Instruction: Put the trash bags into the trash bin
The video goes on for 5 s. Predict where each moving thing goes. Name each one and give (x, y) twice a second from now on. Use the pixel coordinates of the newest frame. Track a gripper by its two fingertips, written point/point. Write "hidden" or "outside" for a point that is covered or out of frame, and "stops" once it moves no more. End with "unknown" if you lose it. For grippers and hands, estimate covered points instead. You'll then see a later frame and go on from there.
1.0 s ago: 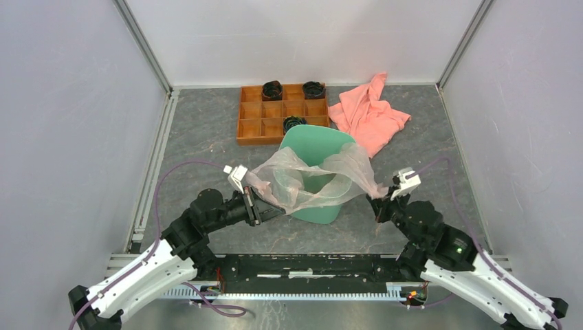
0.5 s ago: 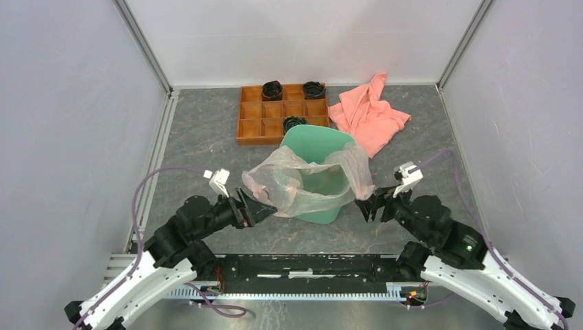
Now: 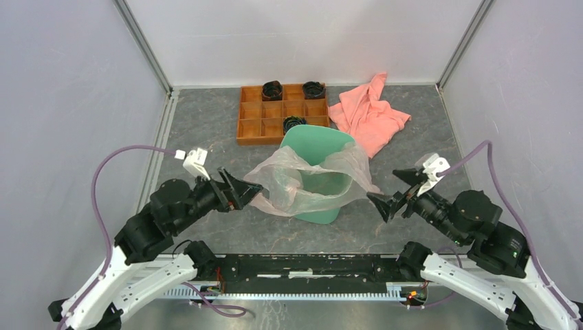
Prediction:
translucent pink trash bag: (311, 181) (313, 178) (313, 170) (310, 163) (313, 166) (314, 166) (313, 167) (313, 170) (310, 173) (309, 179) (309, 181)
robot's left gripper: (244, 187)/(261, 185) (249, 171)/(264, 170) (257, 155)/(257, 155) (261, 145)/(261, 145) (269, 154)/(269, 154) (271, 156)/(271, 156) (273, 161)/(273, 161) (272, 174)/(272, 174) (268, 181)/(268, 181) (269, 208)/(269, 208) (265, 205)/(267, 204)
robot's right gripper: (367, 191)/(391, 170) (359, 163)/(376, 154) (364, 135)/(369, 133) (350, 128)/(373, 121) (349, 139)/(374, 127) (366, 135)/(375, 132) (353, 137)/(357, 136) (350, 157)/(355, 155) (352, 177)/(357, 176) (349, 179)/(358, 177) (363, 170)/(387, 162)

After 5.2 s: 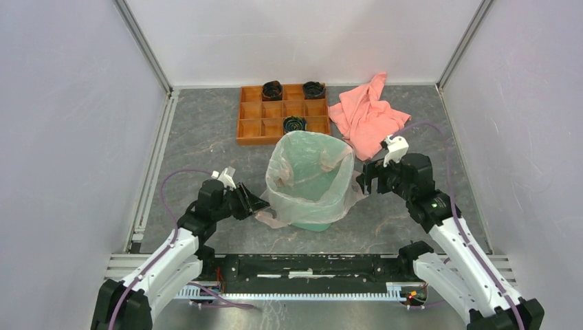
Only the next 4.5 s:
translucent pink trash bag: (310, 181) (311, 186) (311, 187) (311, 187) (306, 187) (318, 170) (297, 183) (249, 190) (240, 194) (241, 194)
green trash bin: (310, 180) (311, 185) (311, 185) (311, 185) (308, 184) (318, 171) (297, 183) (250, 190) (238, 192) (238, 192)
robot's left gripper: (264, 206)/(268, 204) (276, 223)/(276, 223) (258, 213)/(270, 209) (230, 199)/(243, 191) (220, 194)/(234, 185) (221, 194)/(237, 186) (214, 187)/(231, 179) (189, 171)/(202, 172) (201, 167)/(214, 173) (197, 167)/(213, 168)
robot's right gripper: (357, 178)/(379, 171) (349, 209)/(359, 206) (378, 157)/(405, 153) (304, 182)/(313, 169) (277, 191)/(280, 186) (323, 167)/(333, 157) (277, 204)/(284, 191) (220, 213)/(223, 197) (232, 202)/(241, 179) (262, 190)/(275, 159)

